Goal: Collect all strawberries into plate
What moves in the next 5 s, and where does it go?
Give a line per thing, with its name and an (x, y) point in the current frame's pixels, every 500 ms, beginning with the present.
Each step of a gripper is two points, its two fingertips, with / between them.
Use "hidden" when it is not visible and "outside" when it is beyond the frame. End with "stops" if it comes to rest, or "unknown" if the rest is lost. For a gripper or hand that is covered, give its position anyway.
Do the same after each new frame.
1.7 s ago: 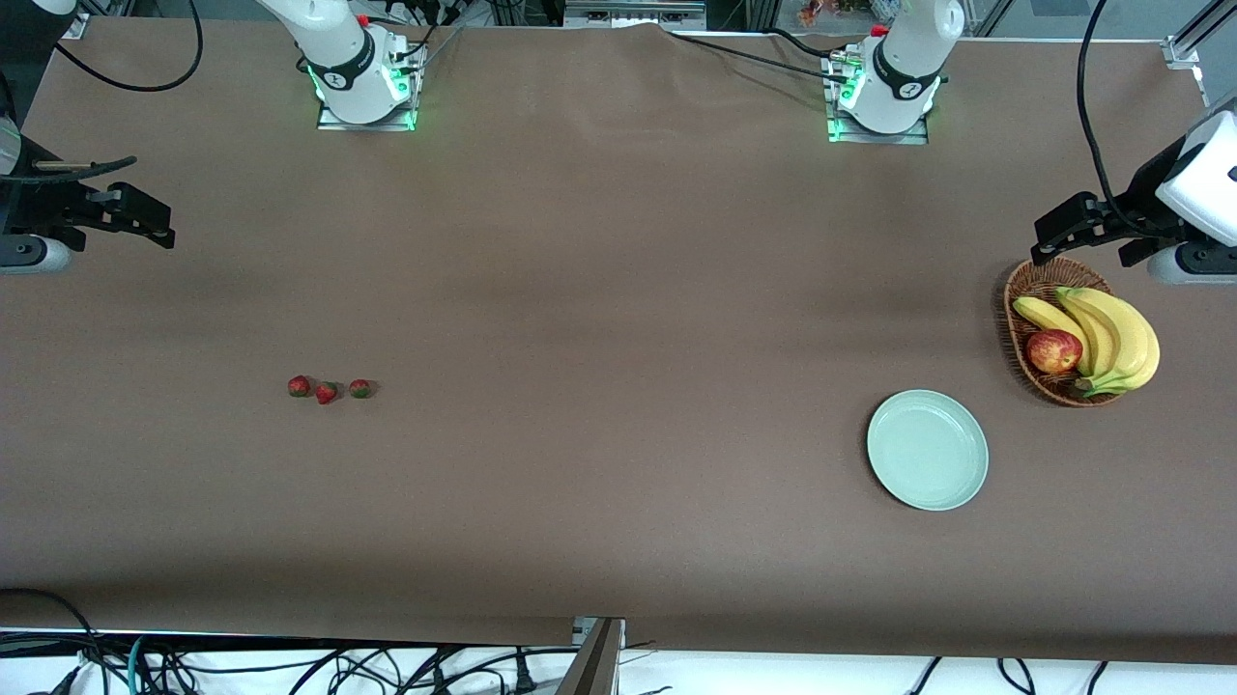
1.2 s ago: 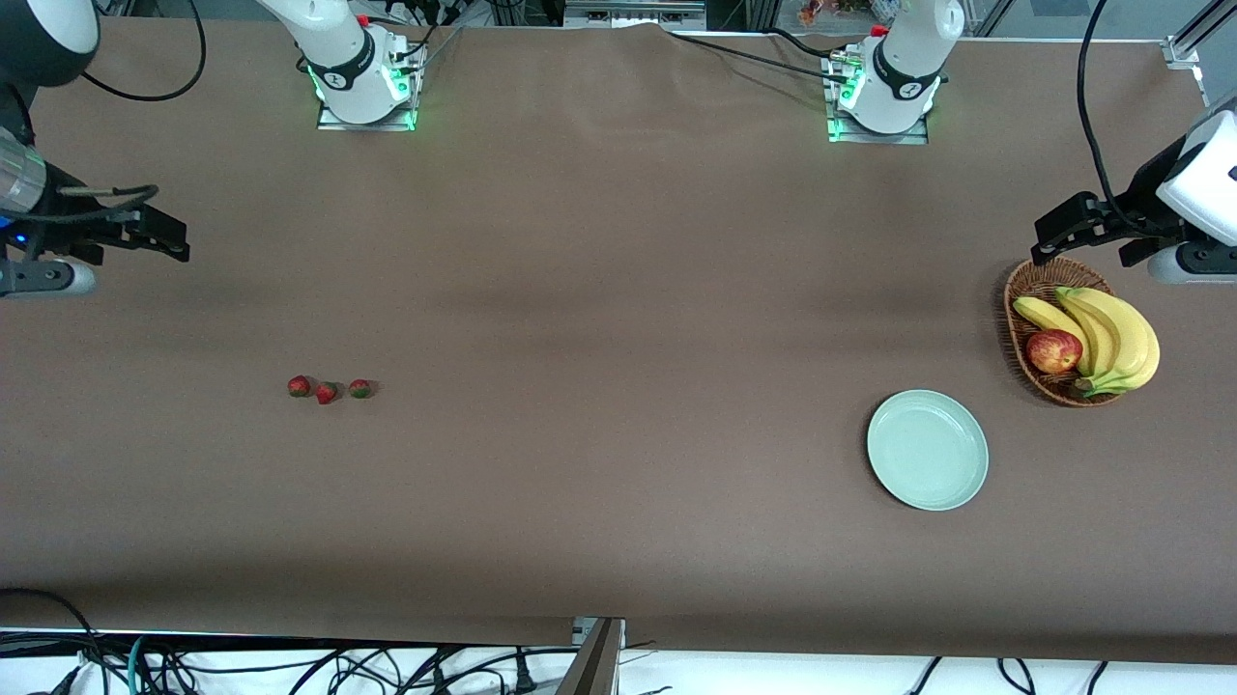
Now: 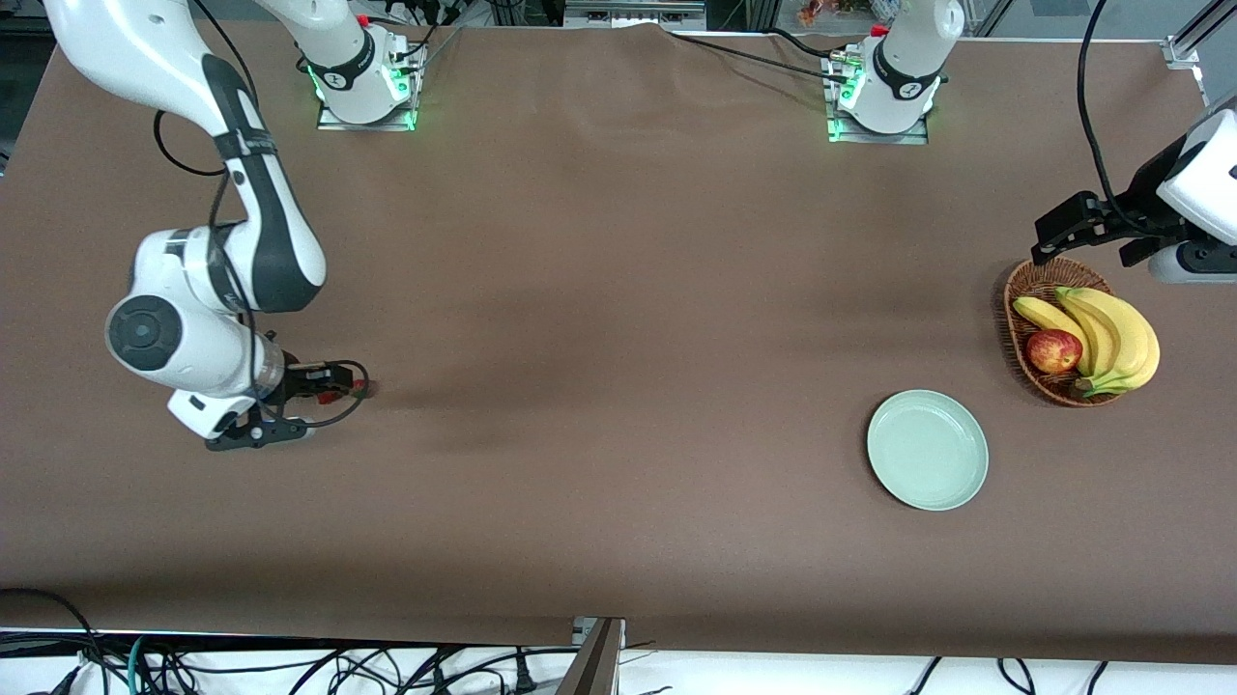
red strawberry: (359, 388) (359, 388) hidden hidden hidden (400, 398) (526, 378) hidden hidden hidden hidden
robot's left gripper: (1034, 259)/(1115, 259) (1034, 259)/(1115, 259) (1033, 259)/(1115, 259) (1033, 258)/(1115, 259) (1032, 258)/(1114, 259) (1032, 258)/(1114, 259) (1032, 258)/(1114, 259) (1026, 257)/(1108, 259) (1027, 257)/(1110, 258) (1028, 257)/(1110, 258) (1005, 251)/(1083, 257)
robot's right gripper: (284, 398)/(342, 390) (320, 395)/(372, 386) (333, 389)/(383, 379) (338, 385)/(385, 377) (357, 382)/(373, 379) (387, 388)/(395, 387) (526, 371)/(534, 372) (630, 341)/(637, 342) (649, 337)/(657, 339) (641, 348)/(668, 352) (534, 386)/(591, 391)

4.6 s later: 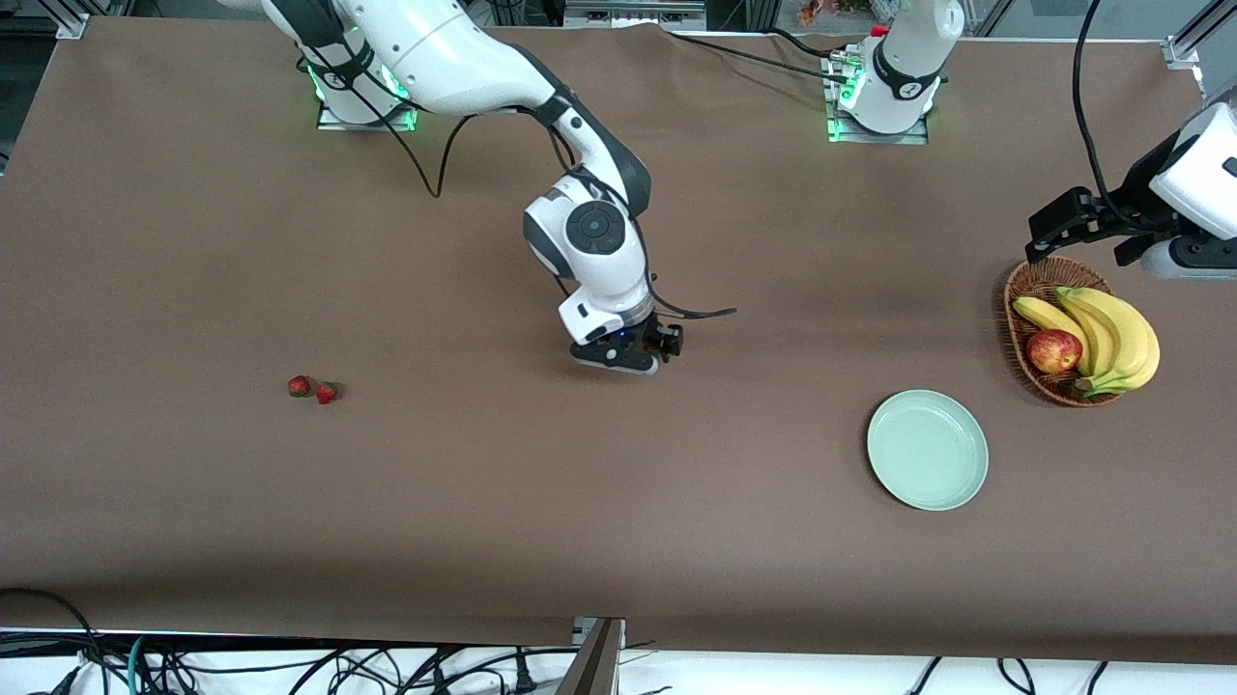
robot's left gripper: (1027, 257)/(1109, 258) (975, 247)/(1044, 257) (931, 284)/(989, 292) (832, 278)/(892, 293) (700, 292)/(761, 296) (648, 326)/(703, 323) (619, 319)/(669, 312) (619, 325)/(668, 318) (623, 342)/(668, 336) (639, 344)/(654, 342) (707, 385)/(723, 383)
robot's right gripper: (624, 352)/(663, 359) (488, 400)/(546, 403) (339, 419)/(399, 417) (244, 417)/(304, 413) (254, 402)/(308, 398) (252, 396)/(304, 388) (256, 394)/(307, 385) (268, 392)/(304, 385) (272, 392)/(301, 386) stops

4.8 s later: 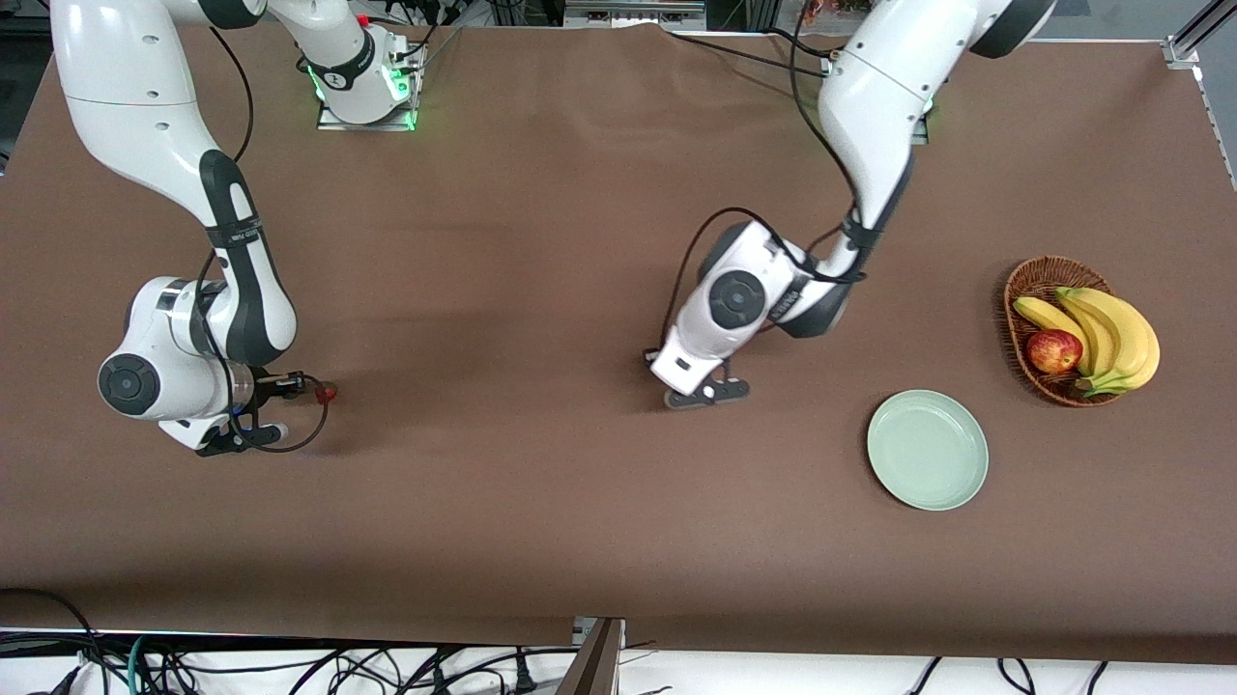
robot's left gripper: (665, 365)/(680, 363) (787, 408)/(803, 409) (887, 418)/(903, 423) (913, 427)/(929, 432) (931, 429)/(969, 442) (926, 432)/(974, 448) (881, 439)/(930, 452) (776, 416)/(825, 421) (670, 373)/(719, 369) (650, 360)/(697, 354) (639, 347)/(686, 342)
robot's right gripper: (279, 391)/(297, 387) (277, 409)/(295, 405) (387, 399)/(405, 400) (550, 372)/(567, 378) (638, 356)/(654, 363) (650, 354)/(665, 360) (638, 356)/(681, 372) (528, 389)/(583, 397) (365, 407)/(423, 410) (300, 398)/(357, 399) (292, 396)/(346, 397)

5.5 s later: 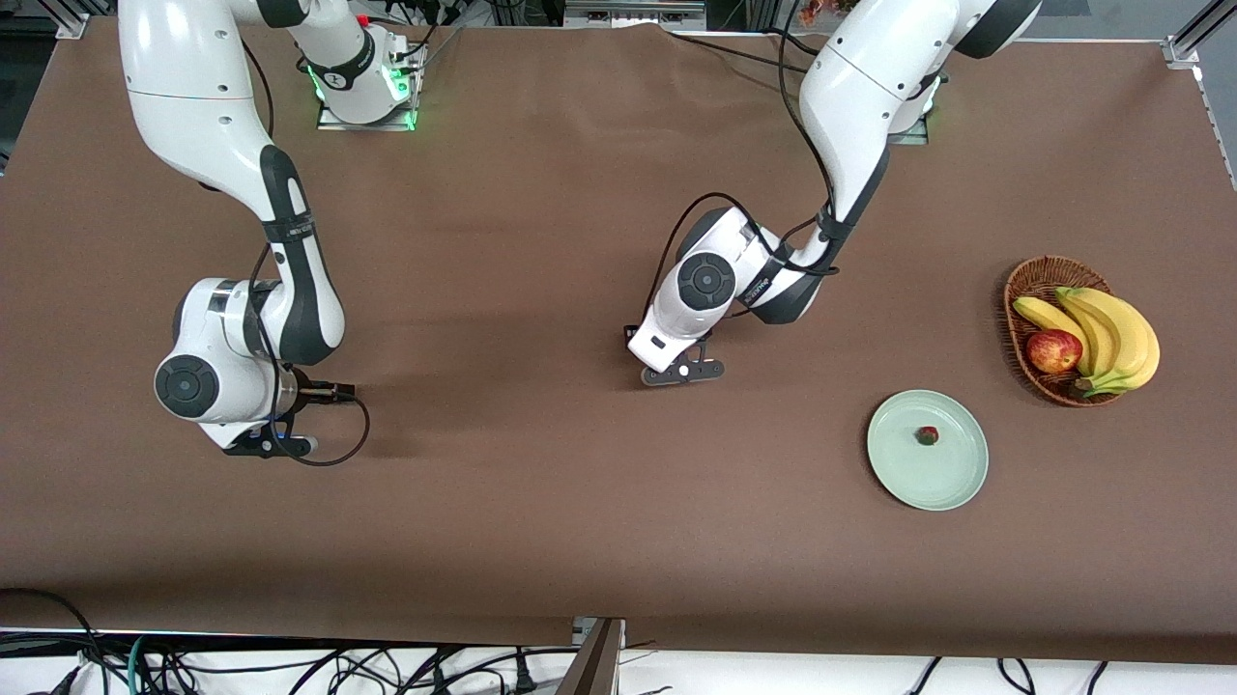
robot's left gripper: (639, 345)/(677, 341) (640, 353)/(676, 349) (653, 355)/(669, 354) (722, 401)/(740, 401) (874, 432)/(892, 435) (895, 426)/(912, 431) (899, 431)/(936, 441) (850, 432)/(899, 444) (776, 415)/(827, 421) (749, 404)/(799, 403) (688, 375)/(738, 367)
robot's right gripper: (290, 392)/(342, 394) (296, 392)/(345, 394) (298, 393)/(346, 395) (313, 394)/(338, 395) (323, 397)/(340, 398) (412, 400)/(429, 402) (562, 373)/(577, 379) (643, 353)/(658, 360) (659, 349)/(678, 356) (610, 369)/(660, 383) (441, 394)/(503, 391)

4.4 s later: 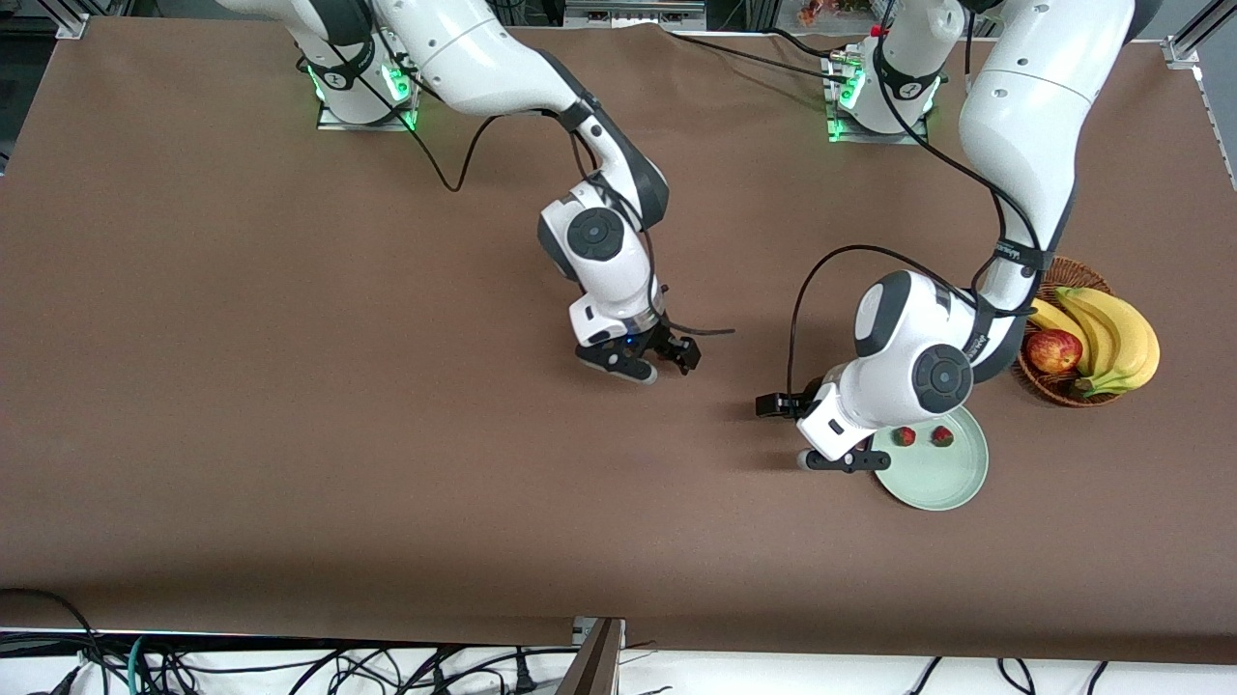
red strawberry: hidden hidden hidden hidden hidden hidden hidden hidden (952, 436) (926, 446) (901, 456)
robot's left gripper: (761, 410)/(812, 411) (708, 384)/(758, 379) (650, 353)/(698, 341) (648, 353)/(691, 342) (657, 348)/(675, 344) (693, 372)/(712, 368) (807, 414)/(827, 414) (923, 427)/(943, 430) (936, 427)/(956, 430) (930, 427)/(971, 434) (949, 397)/(1013, 411)
robot's right gripper: (640, 357)/(683, 371) (492, 392)/(551, 393) (343, 387)/(410, 376) (185, 328)/(256, 319) (87, 254)/(169, 250) (101, 241)/(184, 237) (89, 231)/(172, 229) stops

